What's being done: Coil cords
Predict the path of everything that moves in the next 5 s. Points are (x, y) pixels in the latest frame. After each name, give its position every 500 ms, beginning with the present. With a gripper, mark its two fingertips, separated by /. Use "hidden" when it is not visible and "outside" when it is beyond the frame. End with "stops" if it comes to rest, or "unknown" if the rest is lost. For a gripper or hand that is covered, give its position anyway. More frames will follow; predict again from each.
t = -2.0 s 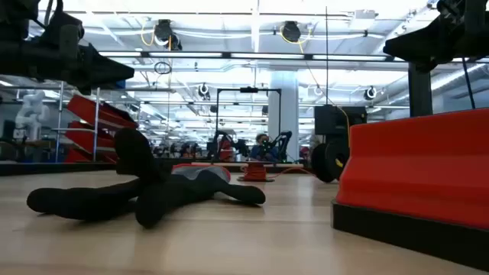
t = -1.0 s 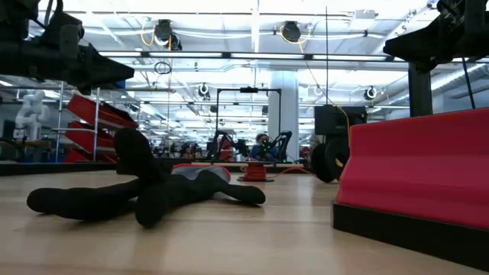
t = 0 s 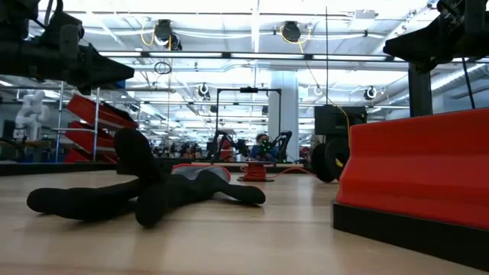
robot's right gripper: (384, 45)/(382, 49) (384, 45)/(382, 49) (384, 45)/(382, 49) (384, 45)/(382, 49) (384, 45)/(382, 49) (384, 45)/(382, 49) (384, 45)/(382, 49) (384, 45)/(382, 49) (384, 44)/(382, 49) (384, 45)/(382, 49) outside

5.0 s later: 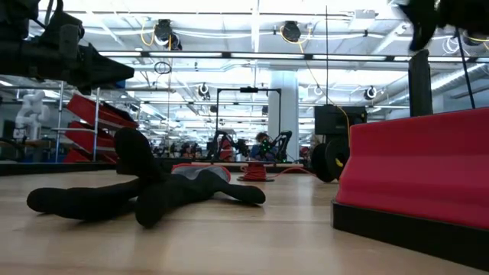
robot's left gripper: (134, 76)/(135, 74) (134, 76)/(135, 74) (134, 76)/(135, 74) (134, 76)/(135, 74) (134, 76)/(135, 74) (134, 76)/(135, 74) (134, 76)/(135, 74) (134, 76)/(135, 74) (135, 68)/(135, 65) (129, 27)/(128, 24) (137, 42)/(136, 39)
robot's right gripper: outside outside (320, 49)/(317, 56) outside outside (354, 69)/(350, 74) outside outside outside (346, 55)/(343, 59) (351, 127)/(349, 127)

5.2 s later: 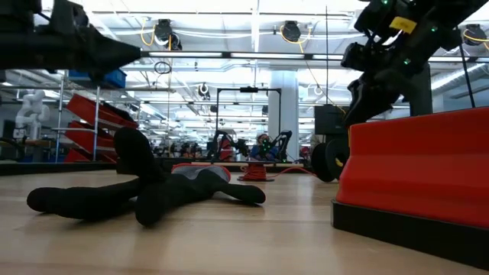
black spool: (332, 161) (332, 161) (332, 161) (332, 161) (327, 157) (309, 134) (290, 111) (277, 96) (278, 95) (278, 84) (272, 66)
yellow cord: (342, 165) (341, 165) (341, 165) (341, 165) (340, 164) (334, 158) (328, 152) (323, 150) (323, 150) (323, 142) (320, 135)
robot's left gripper: (143, 58)/(142, 54) (147, 87)/(144, 82) (154, 71)/(151, 63) (156, 87)/(153, 80) (158, 94)/(155, 87) (181, 84)/(179, 77) (244, 82)/(246, 77) (258, 84)/(261, 80) (266, 94)/(267, 92) (267, 88)/(267, 88) (254, 52)/(254, 52)
robot's right gripper: (342, 127)/(339, 126) (340, 145)/(336, 145) (340, 144)/(337, 144) (341, 131)/(337, 132) (331, 155)/(328, 155) (297, 121)/(297, 121) (286, 97)/(286, 97) (283, 84)/(283, 84) (287, 88)/(287, 88) (294, 100)/(292, 100) (307, 116)/(302, 117)

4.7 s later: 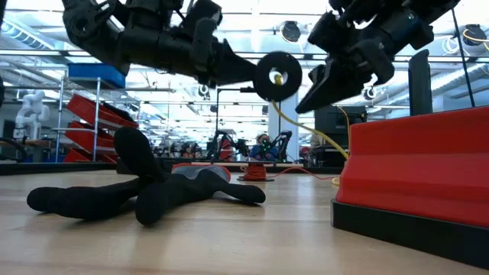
black spool: (277, 77) (269, 58) (260, 39) (254, 57) (246, 85) (249, 92) (260, 87) (271, 82) (274, 64) (272, 38) (268, 20)
yellow cord: (322, 136) (319, 135) (316, 134) (316, 138) (312, 150) (310, 153) (311, 148) (313, 143) (313, 141) (313, 140) (315, 134)
robot's left gripper: (265, 73)/(265, 73) (249, 41)/(249, 41) (249, 39)/(249, 39) (245, 54)/(245, 54) (232, 83)/(232, 83) (238, 92)/(238, 92) (241, 95)/(241, 95) (264, 84)/(264, 84) (266, 60)/(266, 60) (268, 34)/(268, 34) (253, 5)/(253, 5)
robot's right gripper: (302, 111)/(298, 112) (307, 116)/(302, 117) (310, 144)/(307, 144) (311, 149)/(310, 148) (295, 111)/(295, 112) (277, 81)/(277, 81) (269, 62)/(269, 62) (258, 82)/(258, 82) (264, 73)/(264, 73) (271, 79)/(271, 79) (271, 92)/(272, 92)

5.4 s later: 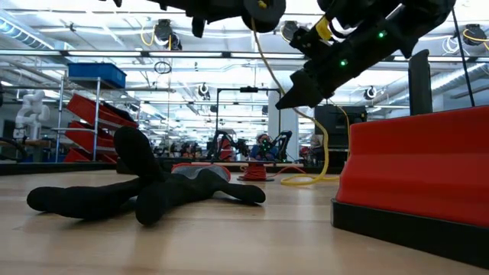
black spool: (264, 9) (238, 31) (228, 86) (253, 93) (268, 63) (273, 38) (268, 18) (261, 4) (260, 8) (258, 7) (246, 58)
yellow cord: (316, 125) (316, 123) (315, 135) (296, 143) (271, 148) (270, 141) (271, 133) (269, 130) (272, 133) (274, 135) (272, 145)
robot's left gripper: (251, 10)/(251, 10) (227, 29)/(227, 29) (222, 92)/(222, 92) (248, 83)/(248, 83) (257, 54)/(257, 54) (265, 40)/(265, 40) (252, 14)/(252, 14) (253, 1)/(253, 1) (251, 11)/(251, 11) (250, 10)/(250, 10) (238, 59)/(238, 59)
robot's right gripper: (278, 107)/(279, 107) (275, 108)/(275, 108) (263, 94)/(263, 94) (251, 66)/(251, 66) (254, 64)/(254, 64) (253, 63)/(254, 63) (257, 72)/(258, 72) (255, 53)/(256, 54) (264, 66)/(263, 66) (268, 85)/(268, 85) (274, 78)/(274, 78)

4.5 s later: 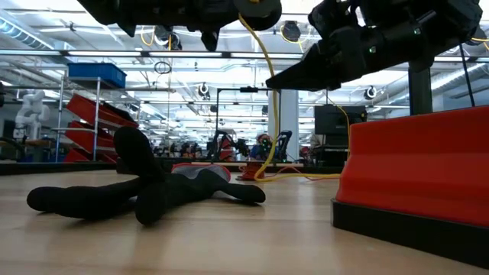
black spool: (258, 7) (246, 58) (253, 75) (260, 86) (265, 76) (270, 64) (273, 48) (273, 34) (273, 25) (273, 16) (274, 13)
yellow cord: (274, 135) (272, 145) (271, 145) (270, 145) (270, 147) (273, 147) (275, 142) (267, 133) (255, 125) (243, 118) (238, 115)
robot's left gripper: (250, 10)/(250, 10) (238, 59)/(238, 59) (236, 75)/(236, 75) (253, 81)/(253, 81) (257, 66)/(257, 66) (258, 58)/(258, 58) (261, 47)/(261, 47) (257, 17)/(257, 17) (259, 11)/(259, 11) stops
robot's right gripper: (268, 85)/(268, 85) (274, 78)/(274, 78) (274, 68)/(274, 68) (268, 59)/(268, 59) (261, 65)/(261, 65) (260, 64)/(261, 64) (261, 69)/(262, 70) (260, 72)/(261, 73) (255, 66)/(255, 67) (242, 90)/(247, 94) (243, 96)/(249, 99)

